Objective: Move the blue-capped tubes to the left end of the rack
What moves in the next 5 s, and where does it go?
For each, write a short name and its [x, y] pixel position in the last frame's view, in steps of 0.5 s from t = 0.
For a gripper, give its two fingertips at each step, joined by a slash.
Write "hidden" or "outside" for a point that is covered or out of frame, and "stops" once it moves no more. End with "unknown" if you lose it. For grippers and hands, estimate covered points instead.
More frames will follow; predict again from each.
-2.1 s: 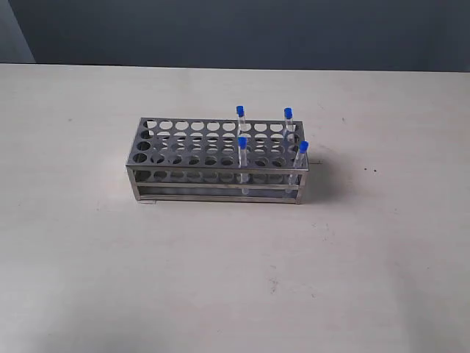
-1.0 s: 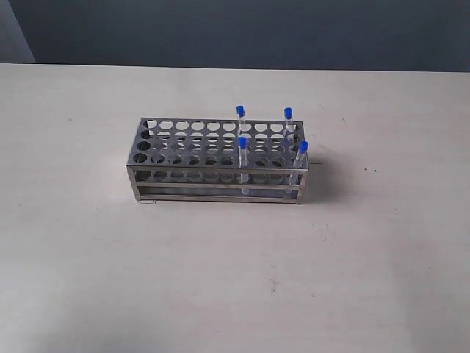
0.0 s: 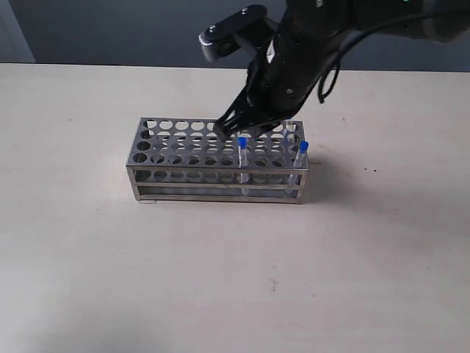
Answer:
blue-capped test tube: [244, 166] [244, 166] [243, 164] [239, 147] [232, 125] [174, 102] [144, 95] [143, 97] [146, 97] [147, 104] [148, 114]
robot's right gripper: [248, 133]/[255, 128] [222, 146]/[241, 132] [236, 153]/[241, 149] [233, 132]/[238, 129] [225, 105]/[231, 102] [182, 71]/[188, 67] [136, 75]/[141, 72] [143, 87]/[148, 84] [141, 72]/[147, 69] [151, 87]/[156, 83] [150, 98]/[155, 95]

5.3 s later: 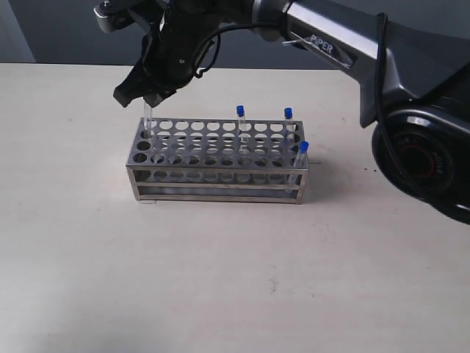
blue-capped test tube: [148, 121] [149, 130] [150, 137] stops
blue-capped test tube: [242, 133] [242, 133] [242, 133] [242, 133] [242, 133] [242, 133] [242, 124] [237, 98] [184, 112] [151, 122] [149, 129]
robot's right gripper: [147, 104]/[151, 101] [141, 111]/[145, 109] [131, 131]/[154, 119] [171, 109]/[194, 94] [209, 93]/[231, 80] [218, 118]/[240, 107] [236, 126]/[243, 121] [227, 85]/[235, 80] [155, 104]/[163, 99] [143, 107]/[151, 102] [142, 121]/[149, 115]

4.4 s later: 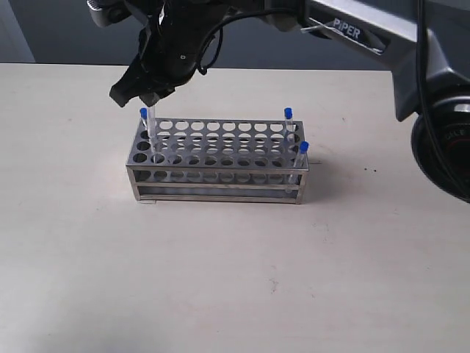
blue-capped test tube: [151, 121] [149, 128] [147, 133] [147, 135] [148, 140] stops
robot's right gripper: [143, 105]/[151, 99] [144, 120]/[152, 115] [137, 122]/[145, 117] [134, 122]/[142, 117] [131, 139]/[155, 127] [185, 113]/[210, 97] [252, 111]/[276, 96] [272, 120]/[284, 114] [270, 124]/[294, 113] [268, 125]/[293, 114] [276, 134]/[300, 123]

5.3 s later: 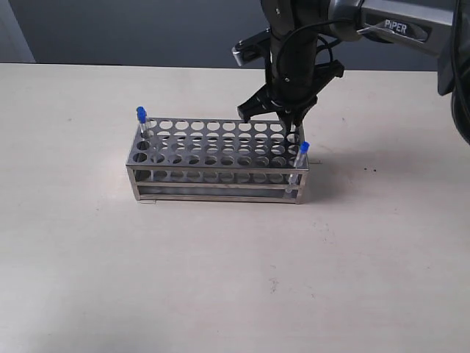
blue-capped test tube: [291, 136] [293, 98] [187, 93] [142, 115] [141, 116] [145, 131] [144, 142] [144, 151] [144, 154] stops
robot's right gripper: [283, 132]/[291, 128] [284, 88]/[293, 84] [185, 79]/[194, 74] [134, 105]/[143, 100] [133, 105]/[141, 100] [135, 120]/[144, 115] [131, 131]/[139, 126] [125, 137]/[133, 132] [116, 151]/[143, 138] [158, 80]/[185, 64] [283, 154]/[309, 137]

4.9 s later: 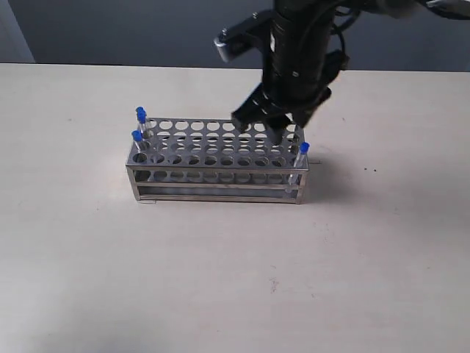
blue-capped test tube: [296, 168] [296, 168] [296, 160] [269, 121] [150, 112] [137, 123] [140, 124] [139, 126] [133, 124] [145, 146] [144, 156]
robot's right gripper: [263, 142]/[289, 126] [283, 162]/[309, 147] [288, 163]/[296, 158] [278, 110]/[288, 105] [127, 100]/[136, 95] [131, 114]/[139, 108] [134, 120]/[143, 114] [128, 122]/[138, 117] [122, 111]/[131, 106] [142, 137]/[152, 132] [145, 157]/[153, 152]

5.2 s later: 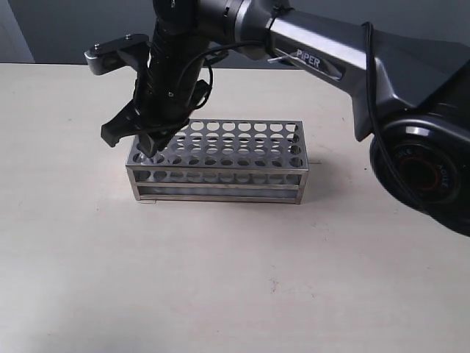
robot's right gripper: [139, 160]/[148, 155] [138, 153]/[146, 148] [131, 142]/[140, 137] [127, 151]/[136, 146] [123, 164]/[131, 158] [121, 175]/[139, 162] [106, 151]/[134, 136] [152, 86]/[156, 83] [315, 45]/[316, 44] [421, 85]/[421, 85] outside

